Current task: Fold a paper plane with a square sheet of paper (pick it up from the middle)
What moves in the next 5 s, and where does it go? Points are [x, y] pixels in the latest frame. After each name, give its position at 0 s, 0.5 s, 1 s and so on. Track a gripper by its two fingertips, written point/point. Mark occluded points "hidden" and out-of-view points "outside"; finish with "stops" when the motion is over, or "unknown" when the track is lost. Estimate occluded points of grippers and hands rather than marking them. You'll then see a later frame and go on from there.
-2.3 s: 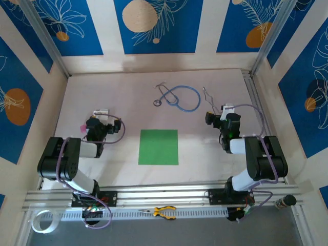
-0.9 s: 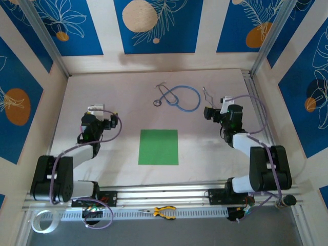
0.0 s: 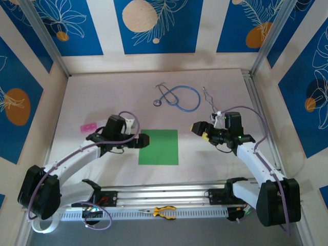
green square paper: [158, 147] [158, 147] [157, 147] [154, 148] [154, 148] [153, 147] [151, 144] stops
robot's left gripper: [134, 141]/[148, 141] [149, 148]/[165, 150] [147, 150]/[164, 152] [137, 147]/[154, 152] [142, 141]/[160, 145] [141, 145]/[158, 148] [138, 139]/[155, 143] [140, 139]/[158, 142] [141, 141]/[158, 145] stops
robot's right gripper: [192, 129]/[202, 135] [193, 130]/[204, 139] [193, 131]/[204, 141] [189, 134]/[200, 144] [194, 129]/[206, 139] [192, 131]/[203, 141] [187, 134]/[200, 142] [188, 134]/[201, 142] [187, 136]/[200, 144] stops

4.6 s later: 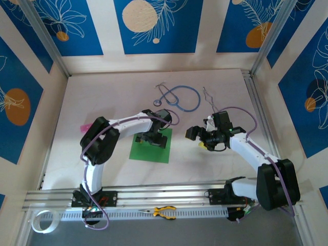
green square paper: [151, 144] [152, 144] [152, 144] [152, 144] [153, 143] [155, 141] [156, 140] [170, 135] [173, 137] [173, 140] [171, 142]
robot's left gripper: [142, 142]/[159, 146] [143, 141]/[160, 145] [144, 140]/[161, 143] [144, 142]/[160, 144] [146, 142]/[160, 144] [149, 142]/[156, 143] [154, 137]/[160, 137] [165, 134]/[171, 133] [167, 136]/[173, 135] [165, 142]/[171, 141] [164, 142]/[170, 141]
robot's right gripper: [186, 137]/[199, 144] [186, 138]/[199, 145] [186, 138]/[199, 145] [186, 137]/[199, 145] [181, 139]/[194, 146] [182, 139]/[195, 145] [190, 132]/[202, 141] [193, 128]/[203, 138] [191, 126]/[200, 134] [189, 128]/[198, 135] [185, 130]/[195, 137]

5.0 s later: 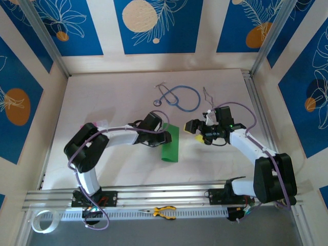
robot's left gripper: [164, 143]/[170, 141] [159, 143]/[168, 141] [155, 142]/[165, 141] stops
robot's right gripper: [185, 130]/[195, 137] [182, 131]/[194, 139] [181, 132]/[193, 140] [182, 137]/[189, 142] [181, 141]/[183, 142] [182, 142]/[183, 143] stops

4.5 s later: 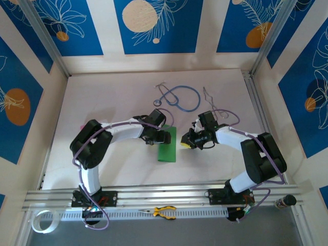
robot's left gripper: [156, 143]/[167, 143] [156, 143]/[167, 143] [156, 143]/[167, 143] [156, 143]/[167, 143] [156, 143]/[167, 143] [156, 143]/[167, 143] [156, 143]/[167, 144] [156, 142]/[169, 142] [155, 134]/[164, 132] [168, 135]/[168, 135] [166, 140]/[166, 140]
robot's right gripper: [181, 143]/[183, 144] [181, 144]/[183, 145] [179, 144]/[179, 144] [179, 143]/[180, 143] [179, 141]/[179, 141] [174, 143]/[174, 144] stops

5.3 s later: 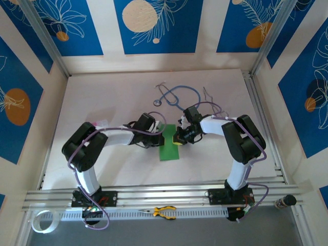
robot's left gripper: [163, 143]/[164, 143] [162, 145]/[162, 145] [163, 146]/[164, 146] [162, 149]/[162, 149] [164, 148]/[164, 148] [161, 153]/[161, 153] [164, 151]/[165, 151] [161, 156]/[162, 156] [164, 153]/[164, 153] [161, 159]/[161, 159] [157, 161]/[158, 161]

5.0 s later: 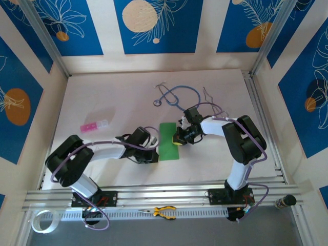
robot's left gripper: [157, 162]/[158, 161] [165, 146]/[166, 146] [167, 140]/[168, 140] [165, 140]/[165, 140] [161, 143]/[162, 143] [161, 142]/[163, 141] [161, 138]/[162, 138] [162, 134]/[162, 134] [162, 135]/[162, 135] [162, 132]/[162, 132] [160, 132]/[160, 132]

